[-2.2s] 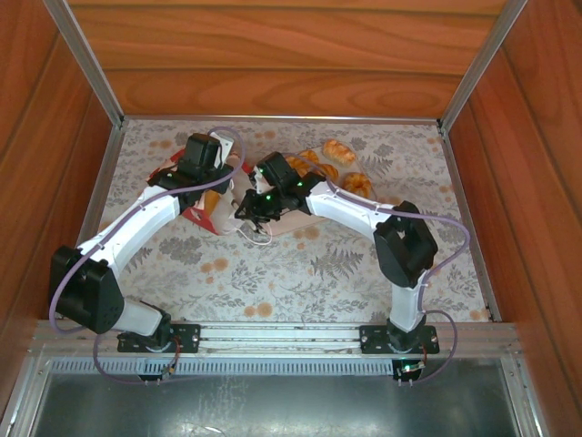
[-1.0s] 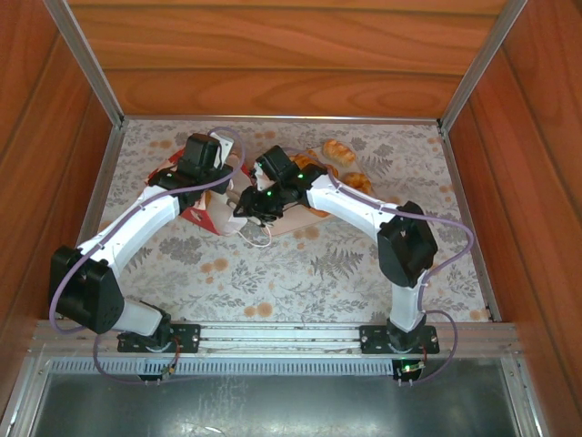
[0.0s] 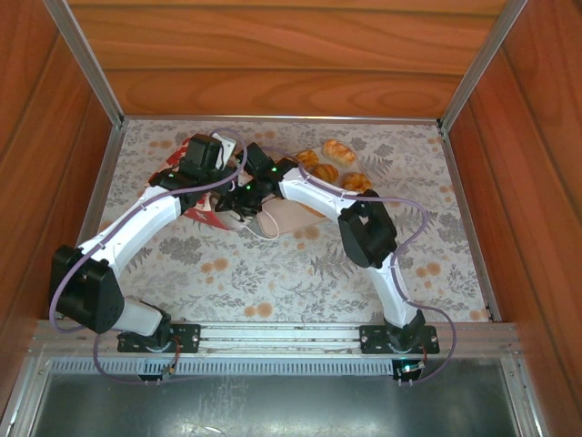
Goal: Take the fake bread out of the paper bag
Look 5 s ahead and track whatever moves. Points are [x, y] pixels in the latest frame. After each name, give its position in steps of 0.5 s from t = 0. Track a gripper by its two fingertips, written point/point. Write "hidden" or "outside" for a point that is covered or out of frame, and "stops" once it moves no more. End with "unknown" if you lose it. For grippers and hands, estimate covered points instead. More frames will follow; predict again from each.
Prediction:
red and white paper bag: [196, 184] [196, 184] [196, 184] [194, 183] [186, 183] [187, 186] [205, 196] [212, 200] stops
tongs with white tips: [215, 196] [218, 199] [226, 203] [241, 210] [262, 224] [288, 231] [304, 219] [309, 214] [307, 215] [304, 215] [289, 204]
long baguette bread: hidden hidden hidden [220, 190] [234, 200] [259, 204] [289, 192] [297, 191] [291, 197] [286, 203] [286, 203]
robot's left gripper: [223, 168]/[224, 168] [225, 170]/[225, 170] [223, 171]/[224, 171] [216, 169]/[217, 169] [205, 166]/[205, 166] [204, 165]/[204, 165] [203, 169]/[203, 169] [207, 177]/[207, 177] [209, 178]/[209, 178] stops
robot's right gripper: [217, 210]/[231, 214] [219, 212]/[225, 214] [231, 216]/[236, 218] [237, 216]/[243, 218] [259, 234]/[265, 235] [295, 240]/[300, 241] [307, 226]/[313, 228] [301, 226]/[307, 229] [292, 226]/[304, 232] [299, 222]/[313, 228] [283, 213]/[294, 217]

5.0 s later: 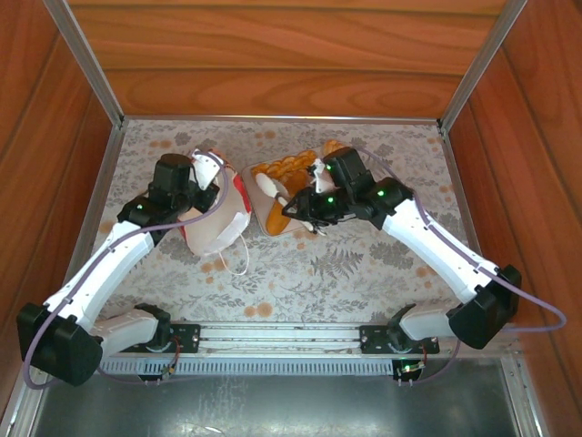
red and white paper bag: [213, 203] [211, 198] [206, 194] [202, 191] [201, 189] [202, 179] [202, 181] [202, 185] [202, 189] [201, 186] [200, 184]
tongs with white tips: [289, 204] [257, 210] [231, 210] [219, 208] [214, 207] [214, 200] [218, 198] [223, 198] [226, 198] [221, 199] [216, 199]
robot's left gripper: [212, 178]/[212, 178] [213, 168]/[214, 169] [213, 163]/[213, 163] [212, 157]/[212, 157] [214, 157]/[214, 157] [218, 160]/[218, 160] [222, 164]/[222, 164] stops
robot's right gripper: [283, 213]/[294, 217] [254, 230]/[265, 232] [230, 213]/[242, 215] [221, 223]/[232, 224] [214, 220]/[226, 221] [213, 212]/[225, 215] [216, 212]/[225, 214] [219, 211]/[225, 212] [227, 206]/[233, 207] [222, 212]/[233, 214] [215, 208]/[228, 210]

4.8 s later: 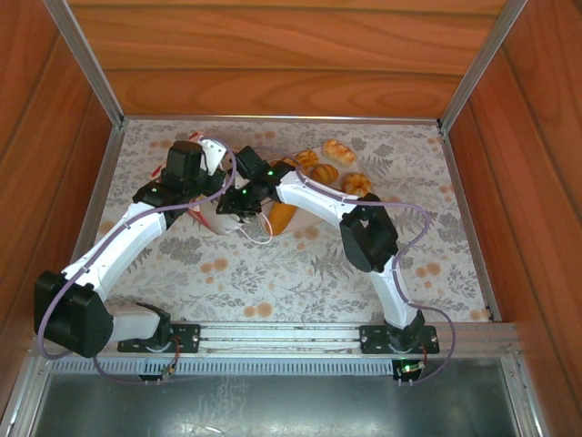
red and white paper bag: [200, 185] [200, 182] [199, 185] [192, 186] [185, 186] [178, 186] [184, 185] [189, 184] stops
tongs with white tips: [218, 200] [213, 196] [216, 199] [238, 203] [265, 207] [288, 210] [279, 202] [272, 194] [272, 193] [272, 189] [271, 186]
small yellow oval bread: hidden hidden [200, 194] [219, 192] [242, 190] [265, 189] [263, 188] [261, 187] [263, 188] stops
robot's left gripper: [217, 166]/[217, 166] [218, 167]/[219, 167] [216, 167]/[216, 167] [210, 165]/[210, 165] [198, 163]/[198, 163] [189, 165]/[189, 165] [179, 162]/[180, 162] [180, 162]/[180, 162] [183, 163]/[183, 163] stops
robot's right gripper: [218, 211]/[231, 213] [213, 208]/[225, 210] [216, 210]/[222, 211] [229, 211]/[236, 211] [257, 215]/[264, 215] [284, 218]/[292, 217] [267, 209]/[275, 208] [271, 211]/[278, 210] [269, 211]/[282, 209] [268, 205]/[280, 204] [257, 199]/[266, 198]

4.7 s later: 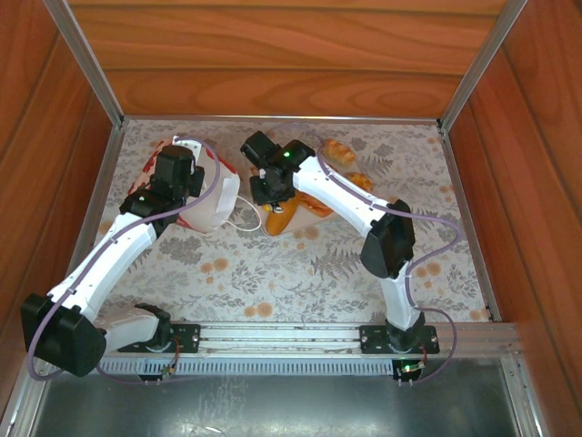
red and white paper bag: [187, 187] [194, 183] [196, 179] [195, 174] [198, 164] [200, 154] [205, 164] [201, 147] [190, 147] [198, 150] [207, 152]
tongs with white tips: [269, 185] [272, 186] [291, 181] [322, 174] [359, 178] [373, 182] [400, 179] [397, 183] [393, 198] [392, 211] [390, 223]
robot's left gripper: [185, 164]/[185, 164] [182, 163]/[182, 163] [163, 154]/[163, 154] [162, 155]/[162, 155] [164, 143]/[164, 142] [164, 129]/[164, 129] [173, 151]/[174, 151] [160, 126]/[160, 126] [157, 124]/[157, 124] [173, 136]/[173, 136] [174, 136]/[181, 121]
robot's right gripper: [261, 199]/[272, 198] [266, 203]/[274, 202] [271, 195]/[279, 194] [318, 180]/[327, 181] [352, 183]/[363, 186] [369, 188]/[379, 191] [392, 187]/[403, 191] [389, 189]/[402, 193] [387, 201]/[398, 204] [388, 221]/[398, 225] [382, 230]/[392, 235]

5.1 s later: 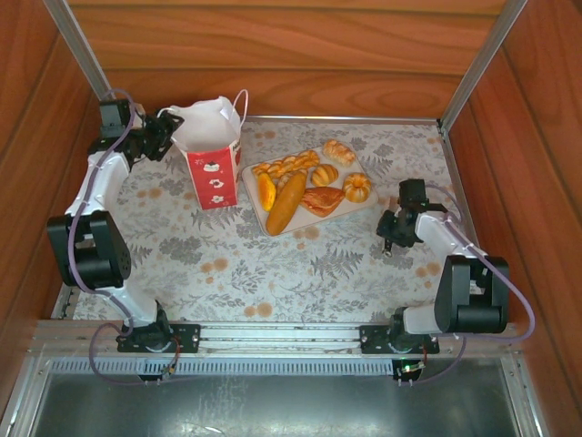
red and white paper bag: [208, 153] [202, 162] [197, 164] [200, 161] [207, 158] stops
tongs with white tips: [390, 226] [386, 232] [386, 232] [386, 231] [386, 229] [386, 229] [386, 229] [384, 236] [382, 243] [380, 249] [380, 249]
robot's left gripper: [172, 140]/[182, 119] [161, 145]/[175, 119] [167, 153]/[176, 138] [174, 144]/[177, 138] [178, 137]/[182, 126] [173, 151]/[185, 126] [173, 159]/[186, 135] [171, 171]/[184, 148] [161, 176]/[177, 156] [125, 192]/[150, 173] [117, 228]/[143, 206]
robot's right gripper: [381, 231]/[391, 237] [375, 240]/[389, 248] [374, 239]/[388, 248] [375, 238]/[388, 247] [375, 235]/[388, 244] [375, 235]/[388, 244] [375, 235]/[388, 244] [370, 255]/[384, 264] [368, 259]/[383, 270] [381, 221]/[410, 239] [394, 194]/[426, 209]

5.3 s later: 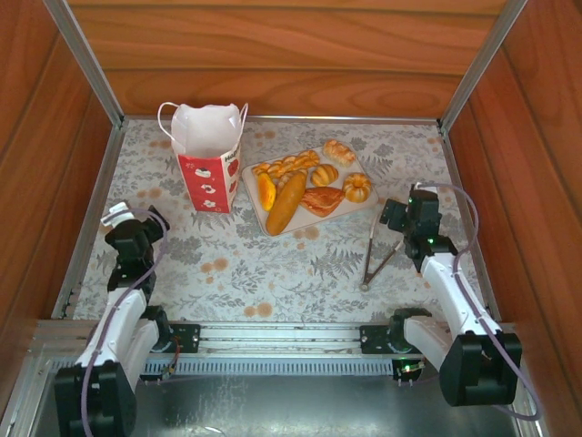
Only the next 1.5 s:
robot's left gripper: [121, 223]/[152, 207] [141, 207]/[173, 201] [147, 198]/[179, 194] [146, 195]/[178, 191]
robot's right gripper: [390, 204]/[423, 214] [385, 198]/[416, 206] [382, 192]/[412, 200] [378, 194]/[408, 199]

